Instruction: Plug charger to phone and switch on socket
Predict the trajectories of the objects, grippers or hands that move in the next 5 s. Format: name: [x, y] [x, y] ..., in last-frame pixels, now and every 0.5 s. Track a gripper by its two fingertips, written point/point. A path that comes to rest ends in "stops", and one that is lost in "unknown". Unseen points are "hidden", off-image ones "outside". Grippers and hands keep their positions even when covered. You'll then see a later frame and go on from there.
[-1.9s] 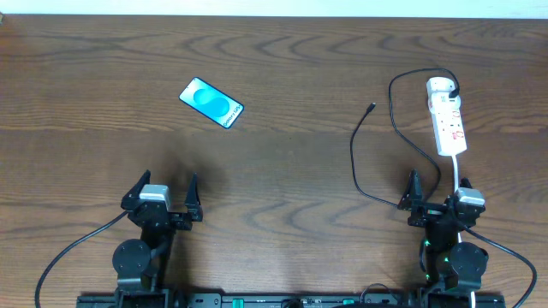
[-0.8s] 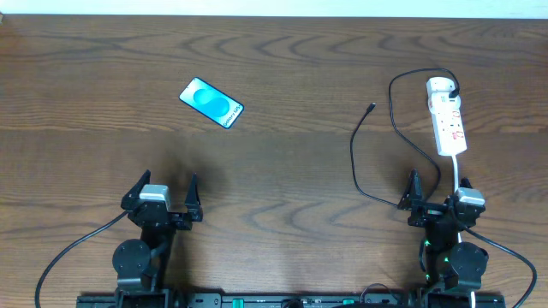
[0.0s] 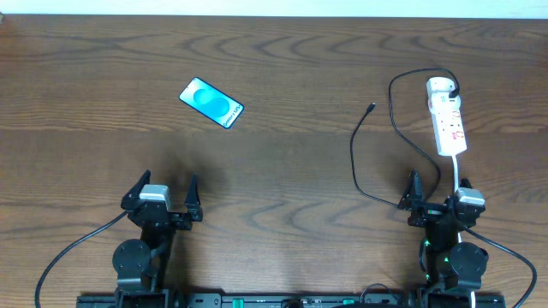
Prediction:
robot's left gripper: [146, 171]/[190, 176] [146, 171]/[190, 176] [143, 167]/[188, 172] [111, 162]/[166, 166] [76, 107]/[142, 109] [112, 59]/[168, 66] [153, 127]/[197, 129] [172, 117]/[210, 96] [194, 79]/[222, 50] [197, 91]/[224, 64] [202, 104]/[228, 79]

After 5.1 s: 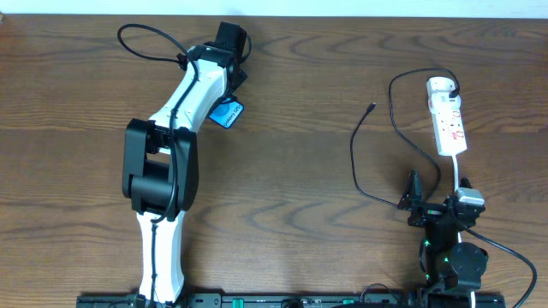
blue-screen smartphone: [211, 103] [211, 103] [211, 105] [210, 107] [217, 120] [218, 126] [217, 127] stops
robot's left gripper: [202, 103]/[228, 79] [202, 110]/[228, 87] [201, 114]/[226, 91] [204, 115]/[223, 99] [210, 128]/[234, 118] [208, 129]/[243, 122] [204, 131]/[239, 125] [202, 126]/[237, 117] [197, 134]/[230, 121] [201, 139]/[235, 125] [200, 138]/[230, 124]

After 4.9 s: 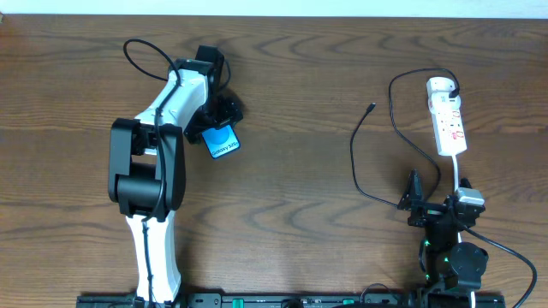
blue-screen smartphone: [215, 128] [211, 130] [210, 130] [206, 123] [207, 127] [217, 141] [228, 154] stops
robot's left gripper: [200, 138]/[231, 124] [201, 136]/[226, 124] [199, 138]/[224, 125] [200, 127]/[226, 112] [198, 130]/[225, 116] [208, 151]/[235, 138] [218, 162]/[245, 152] [218, 162]/[247, 151] [212, 161]/[248, 148] [213, 160]/[247, 149] [216, 159]/[243, 150]

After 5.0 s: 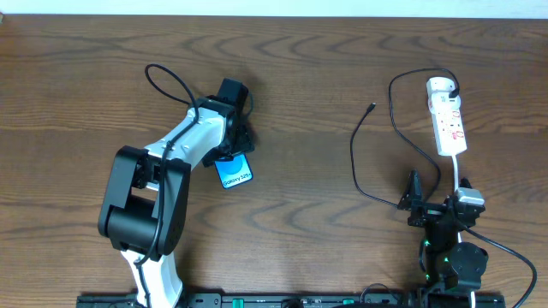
blue-screen smartphone: [229, 158] [236, 159] [249, 157] [249, 144] [247, 136] [248, 134] [248, 134] [248, 132] [247, 122] stops
robot's left gripper: [216, 159]/[243, 150] [219, 164]/[245, 155] [240, 154]/[266, 142] [238, 144]/[255, 123] [241, 140]/[253, 116] [242, 140]/[254, 115] [242, 140]/[254, 115] [242, 140]/[254, 114] [241, 128]/[252, 102] stops
robot's right gripper: [418, 172]/[464, 180] [418, 172]/[464, 180] [418, 172]/[464, 180] [418, 172]/[464, 180] [418, 172]/[464, 180] [418, 172]/[464, 180] [418, 172]/[464, 180] [420, 169]/[460, 178] [434, 161]/[448, 168] [340, 125]/[366, 123] [260, 137]/[287, 126]

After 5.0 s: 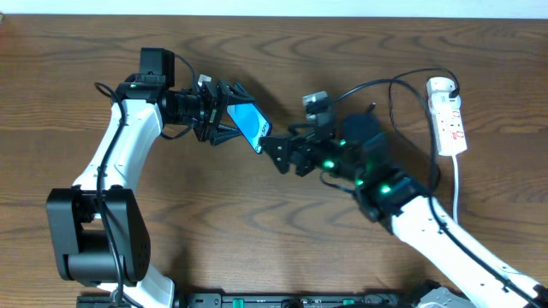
blue-screen smartphone: [247, 121] [247, 121] [250, 122] [253, 123] [271, 123] [298, 122] [296, 122] [276, 130] [256, 138] [237, 151] [231, 149]
robot's left gripper: [241, 127]/[252, 101] [241, 127]/[252, 101] [241, 127]/[252, 101] [249, 130]/[260, 105] [246, 132]/[260, 102] [186, 130]/[201, 99] [89, 241]/[121, 205] [177, 175]/[171, 141] [224, 158]/[217, 128] [225, 147]/[219, 128] [224, 142]/[220, 133]
robot's right gripper: [260, 137]/[287, 126] [249, 123]/[266, 121] [249, 124]/[260, 123] [250, 125]/[257, 124] [256, 126]/[256, 126] [303, 122]/[303, 122] [295, 123]/[295, 123] [287, 128]/[287, 128] [259, 132]/[259, 132] [237, 153]/[237, 153] [234, 153]/[234, 153]

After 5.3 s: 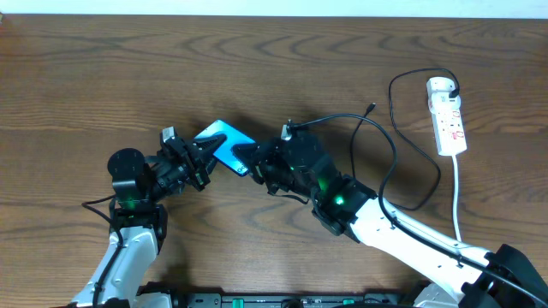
blue-screen smartphone: [228, 148] [230, 152] [234, 168] stops
black charger cable: [400, 137] [400, 137] [400, 137] [400, 137] [400, 137] [400, 137] [398, 138] [395, 141] [393, 143] stops
robot's left gripper: [222, 138]/[221, 137] [223, 141]/[223, 140] [223, 159]/[223, 158] [222, 158]/[222, 157] [220, 158]/[220, 156] [221, 158]/[221, 157] [221, 158]/[221, 157] [221, 158]/[221, 156] [221, 160]/[221, 159] [222, 161]/[222, 159] [223, 147]/[223, 146]
robot's right gripper: [233, 149]/[233, 150] [256, 145]/[273, 155] [297, 149]/[337, 159] [310, 127]/[343, 135] [347, 109]/[376, 120] [335, 121]/[356, 128] [348, 121]/[354, 123] [310, 153]/[328, 149] [313, 147]/[329, 146] [322, 145]/[322, 145] [320, 116]/[320, 116]

